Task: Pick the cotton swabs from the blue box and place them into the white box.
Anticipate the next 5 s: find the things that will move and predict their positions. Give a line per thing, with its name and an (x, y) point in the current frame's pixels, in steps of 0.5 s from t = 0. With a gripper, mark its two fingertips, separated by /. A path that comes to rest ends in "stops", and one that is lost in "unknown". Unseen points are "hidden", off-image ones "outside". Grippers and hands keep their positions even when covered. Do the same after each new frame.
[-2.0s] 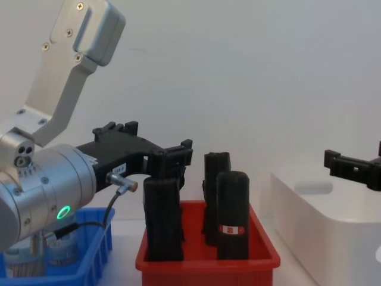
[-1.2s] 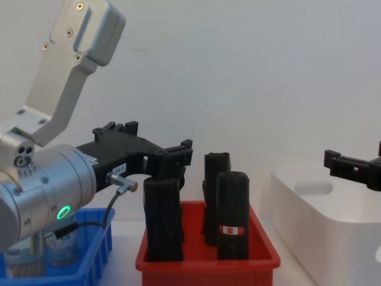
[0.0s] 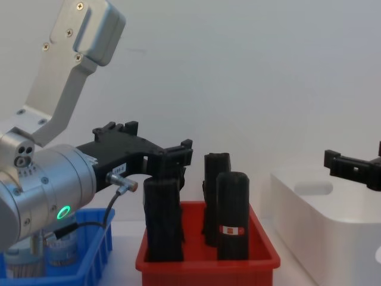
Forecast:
right gripper: (330, 159)/(380, 148) (330, 159)/(380, 148) (330, 159)/(380, 148) (330, 159)/(380, 148) (330, 159)/(380, 148) (330, 159)/(380, 148) (330, 159)/(380, 148) (330, 159)/(380, 148) (330, 159)/(380, 148) (316, 157)/(368, 141) (289, 163)/(336, 136)

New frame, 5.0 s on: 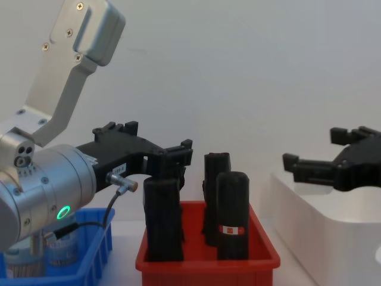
left gripper: (188, 151)/(132, 129) (188, 151)/(132, 129) (188, 151)/(132, 129) (188, 151)/(132, 129) (188, 151)/(132, 129) (163, 155)/(108, 133) (127, 157)/(70, 135) (90, 180)/(33, 160) (64, 225)/(8, 208) (59, 234)/(5, 217) (56, 238)/(3, 224)
right gripper: (289, 163)/(336, 136) (263, 195)/(304, 164) (231, 214)/(276, 189) (212, 216)/(251, 196) (203, 217)/(242, 197) (202, 217)/(239, 197) (206, 215)/(237, 199) (209, 214)/(236, 200) stops

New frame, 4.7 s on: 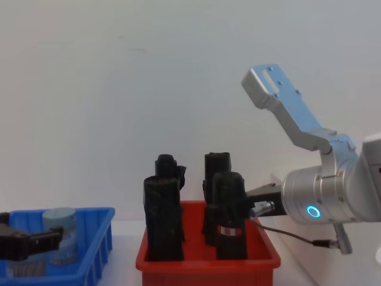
black bag roll with red label: (230, 226) (230, 226) (230, 226) (230, 226) (230, 226) (230, 226) (230, 226) (230, 226) (235, 194) (273, 167) (318, 142)
cotton swab jar with blue lid: (25, 265) (25, 265) (25, 265) (25, 265) (25, 265) (25, 265) (25, 265) (26, 264) (26, 264) (41, 235) (59, 200)
left gripper: (57, 237)/(4, 221) (56, 239)/(2, 225) (54, 241)/(1, 229) (52, 243)/(0, 234) (52, 248)/(0, 239) (55, 255)/(1, 246) (54, 257)/(2, 248) (50, 254)/(3, 248) (49, 254)/(4, 248) (63, 226)/(20, 218) (82, 190)/(40, 180)
right gripper: (209, 214)/(236, 200) (209, 214)/(236, 200) (209, 214)/(236, 200) (209, 214)/(236, 200) (209, 214)/(236, 200) (209, 214)/(236, 200) (209, 214)/(236, 200) (209, 214)/(236, 200) (217, 177)/(243, 164) (254, 148)/(282, 138) (299, 125)/(328, 117)

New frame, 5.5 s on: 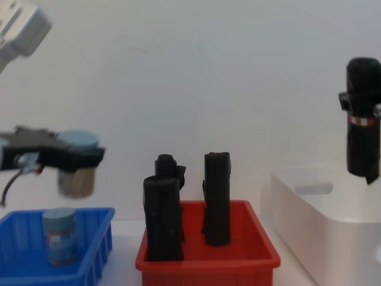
black bag roll with red label: (364, 118) (363, 139) (372, 193) hidden hidden hidden hidden hidden hidden hidden hidden
cotton swab jar with blue lid: (77, 164) (116, 131) (136, 115) (161, 87) (190, 56) (204, 47) (207, 54) (206, 60) (204, 65) (206, 74) (205, 79)
left gripper: (100, 155)/(60, 142) (139, 123)/(101, 108) (158, 107)/(120, 91) (182, 77)/(144, 65) (208, 41)/(169, 35) (222, 31)/(182, 28) (224, 37)/(185, 34) (223, 44)/(184, 41) (221, 48)/(182, 45) (224, 58)/(185, 55) (223, 63)/(184, 60)
right gripper: (344, 101)/(374, 95) (343, 122)/(373, 116) (331, 131)/(369, 118) (310, 134)/(352, 118) (288, 137)/(332, 118) (244, 138)/(285, 117) (212, 130)/(250, 105) (198, 123)/(237, 95) (193, 120)/(232, 92) (188, 115)/(228, 88) (190, 109)/(222, 89)

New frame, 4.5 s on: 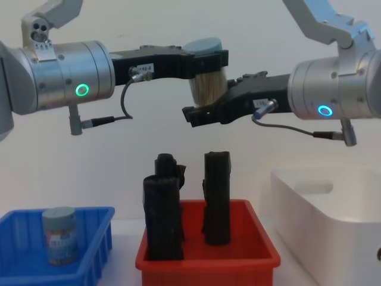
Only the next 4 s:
cotton swab jar with blue lid: (206, 74) (205, 79) (210, 81) (220, 81) (246, 85) (301, 100) (359, 139) (370, 167) (370, 229)
left gripper: (224, 58)/(185, 55) (223, 63)/(184, 60) (224, 66)/(184, 61) (226, 67)/(184, 61) stops
right gripper: (188, 115)/(228, 88) (190, 109)/(222, 89) (197, 107)/(225, 90) (207, 108)/(234, 90) (233, 110)/(261, 94) (285, 122)/(315, 109) (340, 157)/(372, 150) (350, 180)/(380, 175) (345, 186)/(380, 180)

